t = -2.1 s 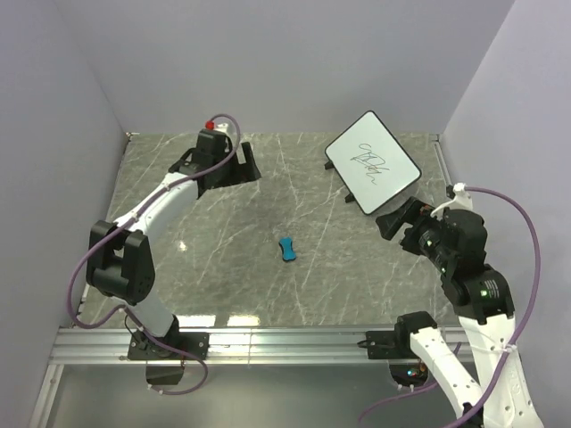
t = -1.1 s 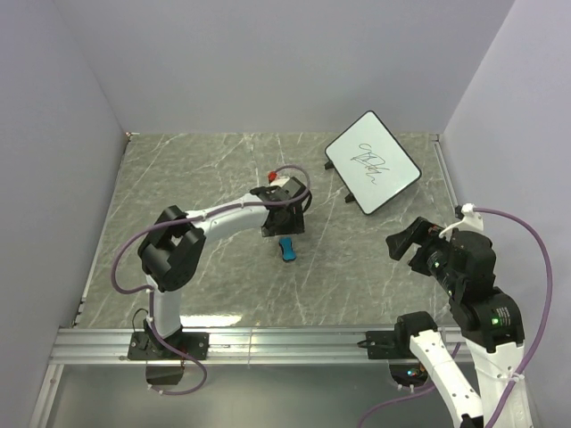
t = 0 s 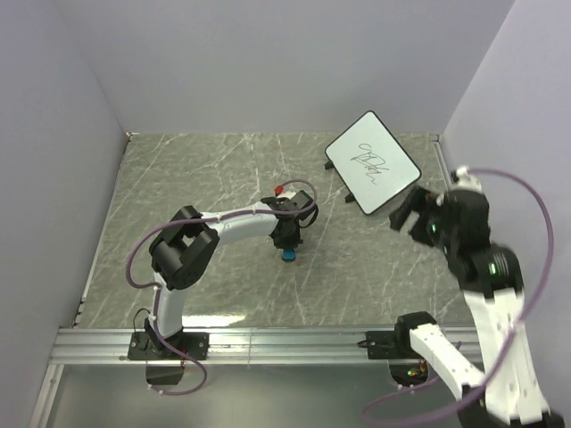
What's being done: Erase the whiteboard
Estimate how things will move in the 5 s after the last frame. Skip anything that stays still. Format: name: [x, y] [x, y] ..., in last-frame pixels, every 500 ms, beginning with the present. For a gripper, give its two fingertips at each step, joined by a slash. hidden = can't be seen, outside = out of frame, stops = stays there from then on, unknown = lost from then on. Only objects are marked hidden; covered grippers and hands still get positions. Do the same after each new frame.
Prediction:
blue eraser: [288, 249] [303, 229] [303, 219] [302, 213] [311, 197] [325, 184] [321, 182] [309, 180] [315, 175] [327, 168] [328, 161]
small whiteboard on stand: [373, 162] [373, 162] [373, 162] [373, 163] [369, 164] [360, 163] [351, 164] [340, 163] [330, 162] [329, 166] [329, 172]
robot's left gripper: [289, 246]/[290, 246] [304, 225]/[305, 225] [306, 213]/[308, 213] [302, 209]/[304, 209] [312, 196]/[313, 196] [327, 183]/[328, 183] [331, 174]/[332, 173] [302, 184]/[304, 184] [319, 170]/[320, 170] [333, 166]/[334, 166] [328, 158]/[329, 158]
robot's right gripper: [393, 213]/[424, 227] [395, 132]/[420, 148] [400, 129]/[420, 145] [387, 145]/[405, 161] [387, 152]/[399, 163] [376, 161]/[376, 161] [371, 173]/[371, 173] [351, 162]/[351, 162] [342, 160]/[342, 160] [344, 168]/[344, 168] [344, 176]/[345, 176]

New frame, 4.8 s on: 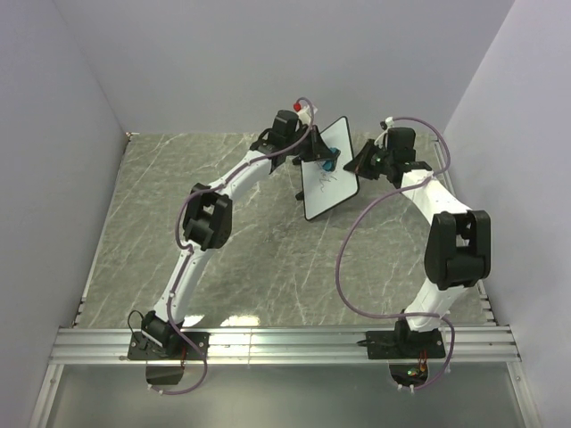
blue eraser: [331, 160] [321, 163] [321, 167] [339, 171] [317, 171] [316, 190] [309, 201] [296, 201] [311, 195] [306, 197] [317, 205]
small whiteboard on stand: [329, 169] [328, 178] [323, 184] [319, 185] stops
robot's left gripper: [333, 158]/[334, 158] [323, 162]/[324, 162] [324, 166]/[325, 166] [342, 170]/[343, 170] [302, 167]/[303, 167] [314, 187]/[315, 187] [313, 200]/[314, 200] [296, 201]/[297, 200] [318, 192]/[319, 192] [302, 190]/[303, 189] [323, 204]/[324, 205]
robot's right gripper: [344, 171]/[344, 171] [344, 185]/[344, 185] [336, 198]/[336, 198] [332, 201]/[332, 201] [329, 203]/[330, 203] stops

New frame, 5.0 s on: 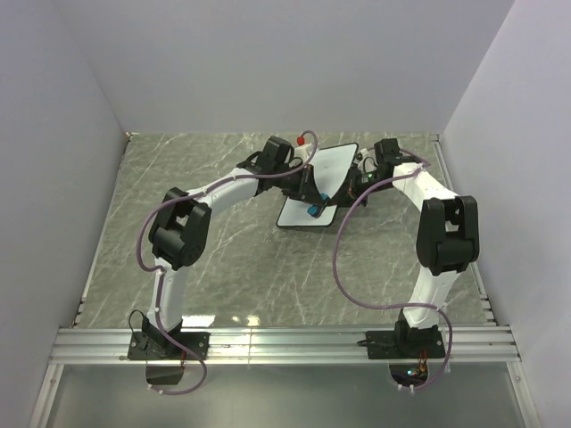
blue eraser: [319, 206] [300, 203] [314, 185] [327, 165] [295, 169] [249, 145] [245, 170] [244, 171] [240, 179] [232, 209] [235, 213]
small whiteboard on stand: [317, 186] [317, 184] [316, 185] [314, 186] [314, 185] [323, 171] stops
robot's left gripper: [323, 204]/[324, 205] [296, 204]/[297, 203] [315, 181]/[316, 181] [333, 164]/[334, 164] [296, 167]/[297, 166] [250, 144]/[251, 143] [245, 168]/[247, 167] [245, 169]/[246, 168] [240, 174]/[241, 173] [213, 212]/[238, 205] [221, 179]/[249, 172]
robot's right gripper: [328, 205]/[328, 205] [328, 204]/[328, 204] [326, 205]/[326, 205] [324, 207]/[324, 207] [324, 205]/[324, 205] [330, 189]/[330, 189] [328, 187]/[328, 187] [318, 167]/[331, 185] [341, 166]/[365, 180] [372, 185]/[401, 197] [370, 197]/[398, 206]

